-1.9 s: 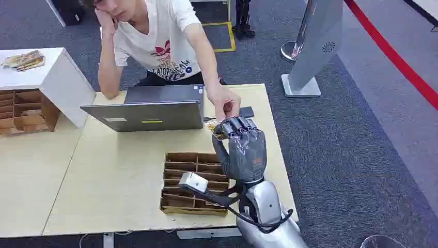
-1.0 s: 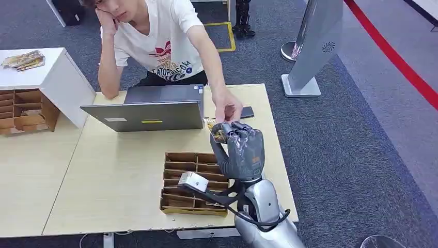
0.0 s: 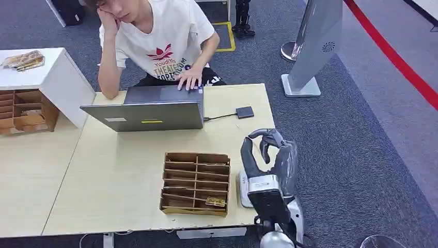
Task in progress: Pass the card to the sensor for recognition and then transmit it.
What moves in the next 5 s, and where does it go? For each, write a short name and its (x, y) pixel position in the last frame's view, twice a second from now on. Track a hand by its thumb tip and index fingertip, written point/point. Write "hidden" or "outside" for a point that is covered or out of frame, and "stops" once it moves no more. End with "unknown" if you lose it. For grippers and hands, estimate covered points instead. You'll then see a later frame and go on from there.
yellow printed card: (259, 140) (248, 160) (243, 166) (238, 173) (242, 169) (257, 165) (263, 175) (258, 182) (255, 186) stops
grey robot hand: (247, 139)/(250, 136) (251, 162)/(255, 157) (246, 168)/(250, 162) (242, 174)/(245, 168) (245, 170)/(248, 165) (260, 165)/(262, 161) (265, 175)/(267, 171) (261, 182)/(263, 177) (258, 186)/(260, 180) stops
human hand on the right: (177, 78)/(179, 89) (180, 78)/(183, 88) (177, 79)/(181, 90) (174, 81)/(178, 91) (176, 79)/(180, 91) (177, 79)/(181, 89) (200, 84)/(205, 86) (220, 88)/(226, 90) (231, 90)/(235, 94) (221, 86)/(226, 91) (213, 84)/(218, 88)

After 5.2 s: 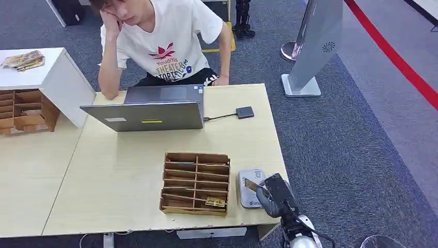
robot's right hand: (271, 191) (274, 188) (275, 186) (267, 187) (269, 186) (275, 187) stops

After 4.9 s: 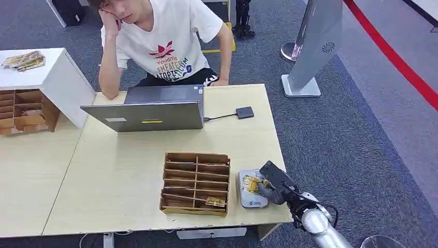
yellow printed card: (254, 184) (254, 184) (254, 184) (254, 184) (254, 184) (254, 184) (254, 184) (255, 182) (257, 168) (256, 155) (249, 122)
grey robot hand: (259, 184)/(263, 179) (259, 184)/(263, 179) (259, 184)/(263, 179) (259, 184)/(263, 179) (259, 184)/(263, 179) (259, 184)/(263, 179) (259, 184)/(263, 179) (259, 182)/(263, 176) (262, 170)/(265, 164) (263, 157)/(265, 151) (254, 125)/(254, 119)
human hand on the right: (211, 84)/(216, 88) (211, 84)/(216, 88) (211, 84)/(216, 88) (211, 84)/(216, 88) (211, 84)/(216, 88) (211, 84)/(216, 88) (211, 84)/(216, 88) (211, 84)/(216, 88) (210, 84)/(215, 88) (207, 84)/(211, 86) (221, 75)/(226, 79)

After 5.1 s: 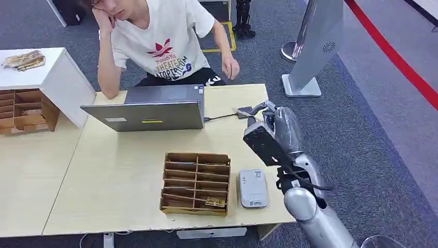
yellow printed card: (248, 115) (227, 88) (223, 92) (225, 94) (226, 96) stops
grey robot hand: (251, 118)/(252, 112) (231, 92)/(232, 87) (224, 95)/(225, 89) (218, 116)/(227, 94) (211, 137)/(229, 99) (204, 158)/(231, 104) (214, 164)/(218, 140) (214, 170)/(214, 154) (216, 167)/(215, 161) (215, 169)/(213, 162) (213, 171)/(212, 156)
human hand on the right: (224, 73)/(229, 77) (229, 86)/(240, 87) (215, 86)/(223, 88) (211, 85)/(218, 87) (207, 84)/(212, 86) (203, 84)/(207, 86) (175, 78)/(181, 88) (177, 80)/(184, 89) (202, 81)/(208, 84) (208, 86)/(214, 88) (208, 86)/(214, 88)

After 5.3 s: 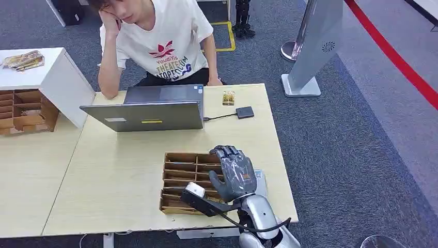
yellow printed card: hidden hidden hidden hidden hidden hidden (218, 166) (220, 165) (224, 159) (229, 149) (232, 140)
grey robot hand: (211, 173)/(211, 152) (212, 173)/(212, 158) (213, 173)/(212, 164) (213, 173)/(214, 164) (213, 174)/(215, 160) (213, 176)/(216, 157) (216, 173)/(213, 163) (217, 168)/(216, 163) (220, 162)/(218, 157) (226, 150)/(226, 145) (229, 141)/(230, 135)
human hand on the left: (120, 25)/(101, 10) (119, 25)/(100, 9) (119, 25)/(99, 9) (118, 24)/(98, 9) (116, 24)/(96, 9) (115, 23)/(94, 8) (114, 23)/(94, 8) (115, 23)/(94, 8) (114, 23)/(94, 8) (112, 22)/(91, 8) (109, 22)/(89, 8)

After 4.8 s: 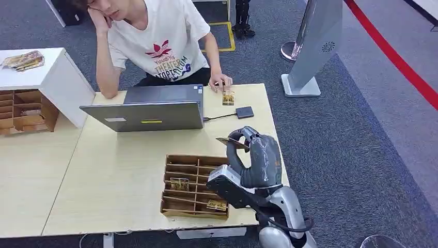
yellow printed card: (233, 143) (231, 136) (228, 121) (224, 106) (220, 93) (214, 83) (213, 97) stops
grey robot hand: (230, 144)/(231, 138) (228, 137)/(229, 132) (217, 134)/(220, 118) (206, 132)/(212, 105) (199, 152)/(191, 122) (197, 208)/(151, 183) (205, 233)/(179, 209) (210, 243)/(184, 219) (215, 243)/(191, 220) (219, 246)/(195, 225) (216, 246)/(191, 224)
human hand on the right: (215, 91)/(222, 91) (206, 88)/(216, 95) (208, 91)/(220, 97) (209, 93)/(224, 99) (209, 92)/(224, 96) (207, 85)/(219, 86) (218, 80)/(224, 82) (219, 86)/(224, 89) (210, 82)/(215, 86) (180, 76)/(185, 82) (171, 80)/(179, 89)

